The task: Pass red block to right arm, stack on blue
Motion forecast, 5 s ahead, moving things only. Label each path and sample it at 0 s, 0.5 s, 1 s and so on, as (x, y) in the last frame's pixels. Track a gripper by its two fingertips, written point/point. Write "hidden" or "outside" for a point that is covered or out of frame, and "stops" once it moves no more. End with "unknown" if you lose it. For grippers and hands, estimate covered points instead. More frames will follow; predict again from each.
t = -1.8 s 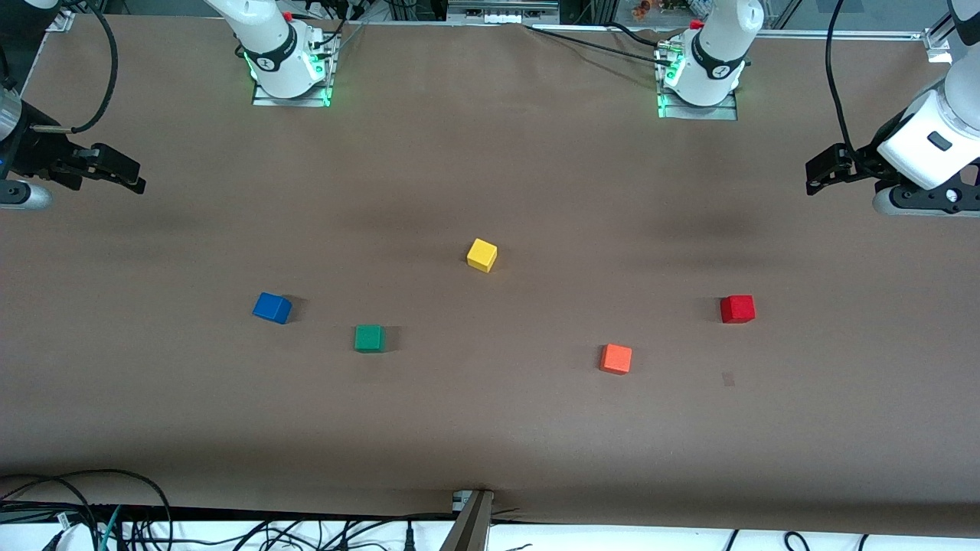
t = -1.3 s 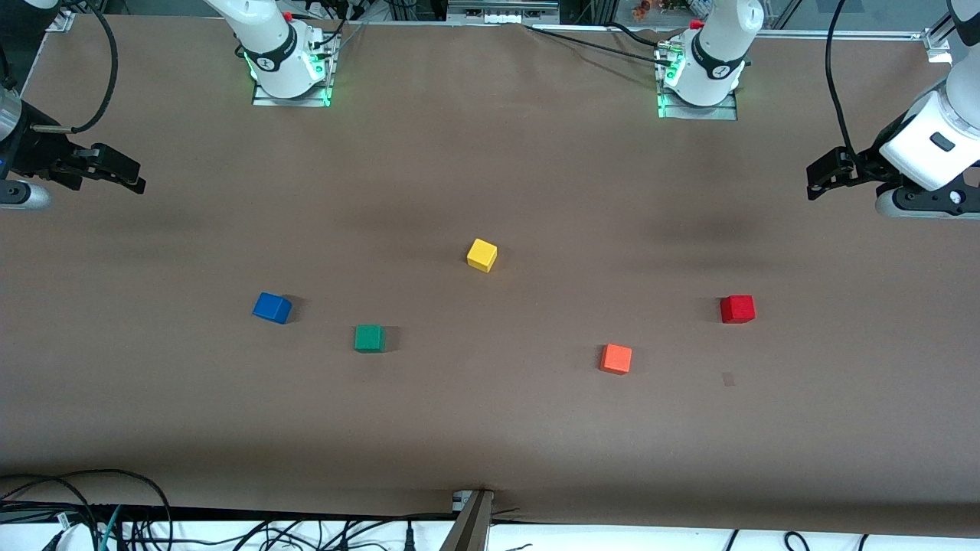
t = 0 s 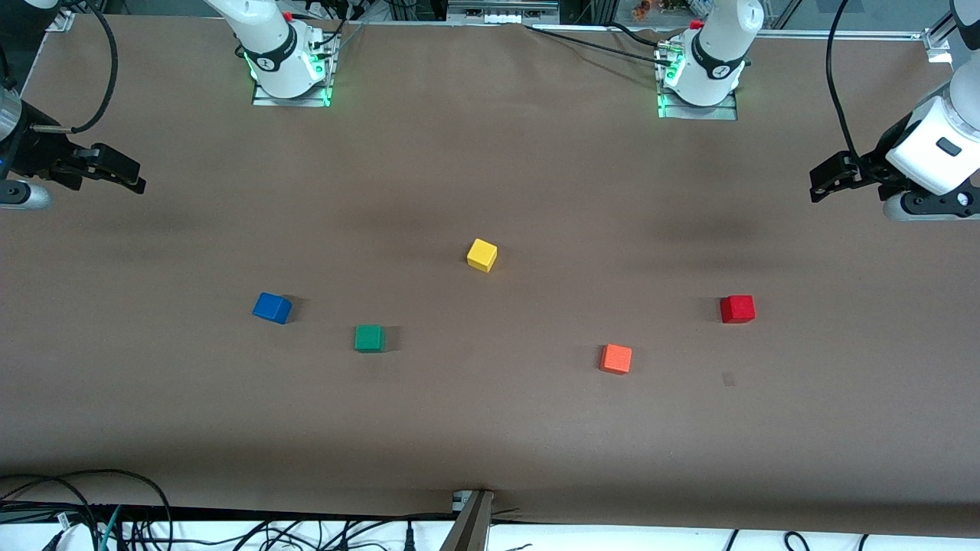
robot's left gripper: (814, 195)/(876, 194) (813, 195)/(876, 194) (813, 195)/(875, 194) (811, 195)/(873, 194) (813, 189)/(877, 188) (837, 170)/(904, 167) (808, 219)/(866, 216) (755, 289)/(802, 287) (729, 305)/(771, 304) (724, 308)/(764, 306) (721, 306)/(761, 305)

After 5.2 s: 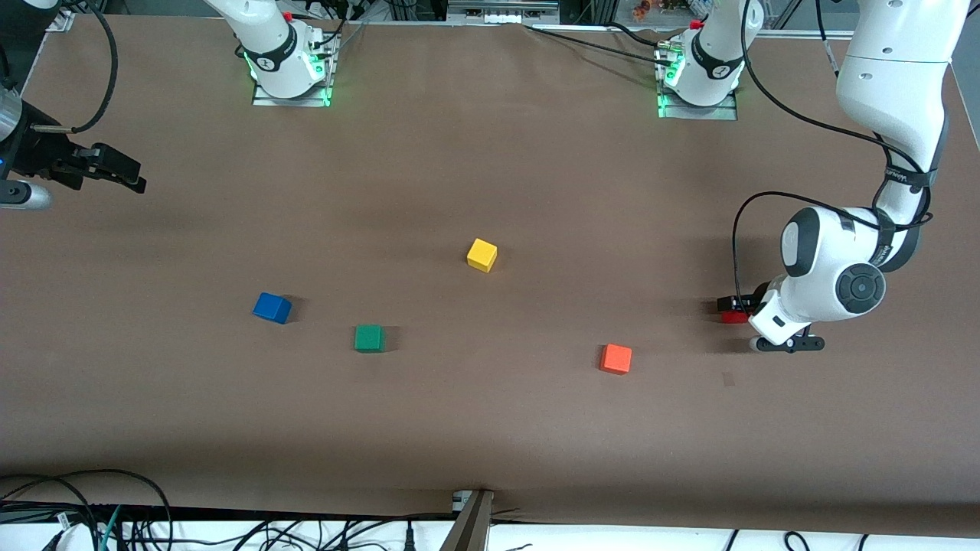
red block: (738, 309) (738, 309) (751, 315) (749, 314) (694, 307) (604, 283) (507, 242) (466, 239) (458, 240) stops
robot's left gripper: (721, 306)/(759, 305) (728, 305)/(751, 308) (744, 307)/(766, 319) (753, 304)/(773, 323) (692, 293)/(704, 318) (609, 267)/(615, 296) (514, 224)/(513, 258) (473, 221)/(469, 255) (465, 222)/(461, 256) stops
robot's right gripper: (83, 185)/(141, 188) (83, 185)/(141, 188) (83, 184)/(141, 188) (83, 184)/(140, 188) (134, 170)/(183, 170) (246, 207)/(278, 204) (374, 224)/(397, 225) (409, 215)/(415, 224) (437, 215)/(433, 230) (454, 230)/(448, 249) (475, 239)/(474, 248)

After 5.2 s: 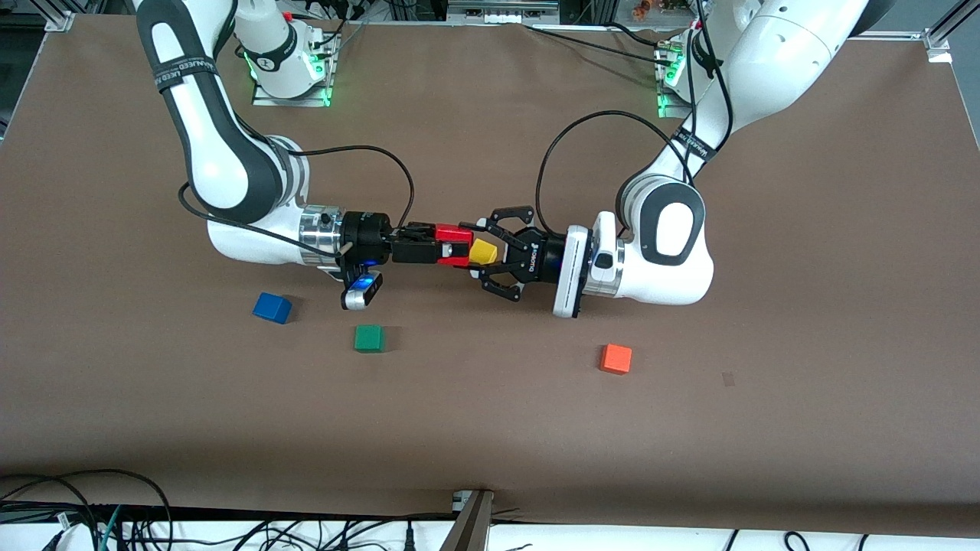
red block: (453, 245) (452, 246) (443, 245) (407, 249) (344, 270) (284, 294) (256, 306) stops
robot's left gripper: (459, 227)/(455, 261) (473, 221)/(466, 279) (541, 261)/(538, 320) (629, 256)/(621, 311) (724, 237)/(720, 293) (785, 189)/(807, 246) (794, 168)/(840, 210) (819, 198)/(881, 218) (817, 181)/(877, 197) (814, 190)/(874, 206) (813, 193)/(873, 210)
robot's right gripper: (475, 239)/(474, 248) (473, 240)/(472, 249) (460, 240)/(466, 245) (415, 250)/(433, 249) (339, 273)/(363, 269) (252, 303)/(279, 300) (244, 307)/(269, 304) (248, 307)/(273, 305) (239, 306)/(280, 303) (220, 297)/(264, 293) (127, 242)/(181, 238)

